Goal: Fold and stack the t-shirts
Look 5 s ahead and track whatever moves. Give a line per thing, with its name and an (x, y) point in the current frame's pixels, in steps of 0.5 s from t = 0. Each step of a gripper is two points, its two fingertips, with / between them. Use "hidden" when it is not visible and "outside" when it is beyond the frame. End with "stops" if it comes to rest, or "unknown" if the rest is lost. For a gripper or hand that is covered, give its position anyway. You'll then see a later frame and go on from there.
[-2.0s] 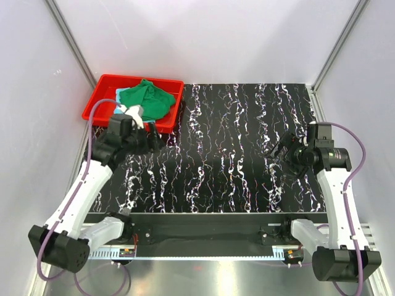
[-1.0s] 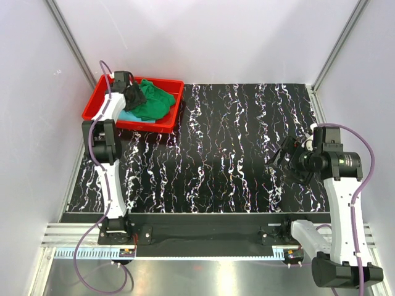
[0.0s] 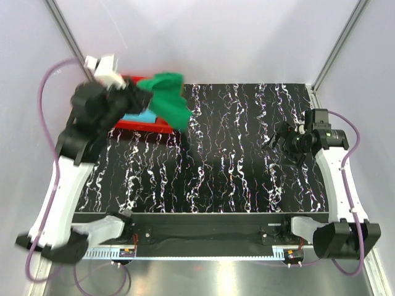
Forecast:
green t-shirt: (167, 99) (186, 161) (187, 165) (187, 165) (199, 167) (223, 178) (232, 183) (232, 183) (233, 181) (215, 121) (215, 132)
robot's left gripper: (148, 94)/(153, 94) (131, 162)/(151, 160) (152, 169)/(168, 166) (160, 164)/(174, 162) (158, 161)/(172, 160) (164, 163)/(179, 163) (197, 152)/(212, 155) (207, 153)/(211, 154) (197, 137)/(197, 137) (153, 79)/(153, 79) (140, 155)/(141, 154)
robot's right gripper: (262, 148)/(279, 161) (235, 143)/(250, 153) (217, 142)/(230, 149) (216, 150)/(222, 154) (237, 151)/(237, 151) (235, 160)/(255, 165) (267, 168)/(285, 179) (263, 178)/(276, 188) (271, 157)/(271, 157) (296, 79)/(296, 79) (271, 180)/(272, 181)

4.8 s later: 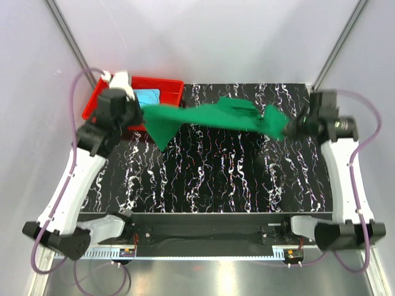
green t-shirt: (212, 120) (219, 151) (224, 171) (224, 170) (225, 165) (227, 158) (230, 158) (230, 158) (230, 158) (230, 157) (226, 155)
robot's left gripper: (141, 112)/(141, 112) (124, 167)/(145, 159) (155, 168)/(168, 164) (174, 169)/(187, 168) (174, 148)/(186, 145) (163, 145)/(178, 144) (161, 160)/(170, 161) (161, 162)/(167, 163) (162, 165)/(167, 165) (162, 165)/(162, 165) (144, 160)/(144, 160)
robot's right gripper: (281, 133)/(281, 133) (266, 177)/(283, 192) (271, 153)/(278, 157) (273, 174)/(281, 179) (272, 174)/(280, 180) (277, 143)/(287, 151) (276, 165)/(285, 173) (275, 174)/(283, 182) (274, 173)/(282, 181) (274, 174)/(281, 181) (268, 176)/(274, 181)

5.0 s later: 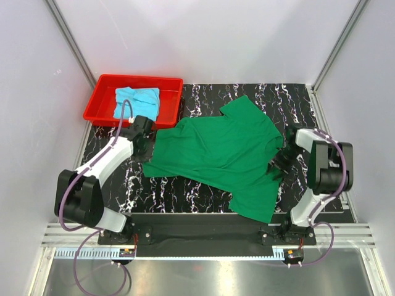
green t-shirt: (226, 155) (215, 146) (215, 146) (215, 146) (215, 146) (215, 145) (215, 145) (214, 137) (232, 142) (240, 161) (234, 161)
robot's left gripper: (143, 161)/(143, 161) (129, 159)/(129, 159) (135, 162)/(135, 162) (136, 162)/(136, 162) (137, 162)/(137, 162) (137, 161)/(137, 161) (136, 162)/(136, 162) (139, 150)/(139, 150) (131, 134)/(131, 134) (112, 130)/(112, 130) (118, 110)/(118, 110)
robot's right gripper: (267, 174)/(273, 179) (257, 146)/(270, 153) (257, 193)/(264, 200) (254, 195)/(259, 200) (253, 196)/(258, 201) (253, 194)/(256, 197) (256, 190)/(256, 190) (278, 129)/(278, 129) (328, 100)/(328, 100) (391, 124)/(391, 124) (369, 78)/(369, 78)

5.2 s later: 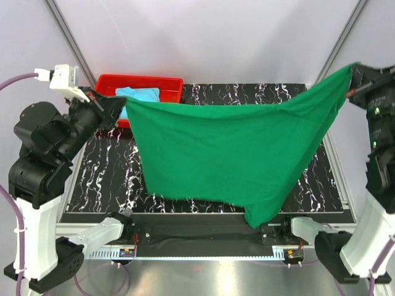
green t-shirt: (230, 147) (267, 130) (251, 154) (239, 143) (237, 137) (233, 131) (266, 101) (277, 120) (262, 144) (246, 157) (244, 149)
robot's left gripper: (124, 97)/(124, 97) (102, 110)/(102, 110) (108, 97)/(108, 97) (156, 107)/(156, 107) (155, 112)/(155, 112) (159, 117)/(159, 117) (156, 97)/(156, 97) (126, 92)/(126, 92) (158, 112)/(158, 112) (166, 134)/(166, 134) (164, 118)/(164, 118)
robot's right gripper: (357, 60)/(357, 60) outside (393, 59)/(393, 59) (302, 59)/(302, 59) (285, 73)/(285, 73) (290, 75)/(290, 75) (367, 25)/(367, 25) outside (363, 44)/(363, 44) (302, 93)/(302, 93) (317, 78)/(317, 78)

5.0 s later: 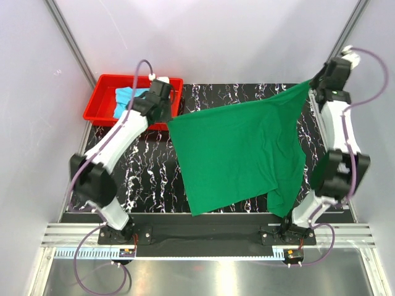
green t-shirt: (244, 149) (270, 120) (279, 156) (256, 163) (247, 154) (247, 154) (247, 159) stops
robot's left gripper: (164, 118)/(164, 118) (147, 105)/(147, 105) (128, 108)/(128, 108) (172, 128)/(172, 128) (166, 124)/(166, 124) (167, 125)/(167, 125) (166, 133)/(166, 133) (169, 137)/(169, 137) (168, 143)/(168, 143) (154, 146)/(169, 146) (166, 143)/(179, 143)
robot's right gripper: (317, 78)/(317, 78) outside outside (327, 95)/(327, 95) (305, 93)/(305, 93) (303, 96)/(303, 96) (305, 107)/(305, 107) (309, 119)/(309, 119) (308, 127)/(308, 127) (312, 123)/(323, 131) (295, 104)/(307, 113)

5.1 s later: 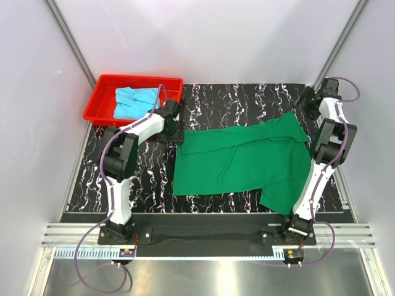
green t-shirt: (249, 161) (250, 160) (251, 160) (253, 159) (253, 158) (254, 158) (254, 168) stops
robot's left gripper: (166, 144)/(180, 144) (173, 144)/(179, 144) (174, 152)/(174, 152) (162, 167)/(174, 165) (172, 185)/(184, 185) (187, 187)/(187, 187) (181, 207)/(183, 207) (172, 170)/(181, 169) (180, 160)/(186, 160) (184, 162)/(189, 163) (184, 166)/(190, 167)
robot's right gripper: (292, 106)/(304, 115) (289, 115)/(295, 120) (296, 116)/(296, 116) (299, 112)/(313, 124) (296, 158)/(302, 163) (295, 169)/(296, 170) (303, 176)/(307, 178) (307, 123)/(321, 134) (301, 124)/(309, 130) (306, 127)/(313, 134) (305, 128)/(312, 135)

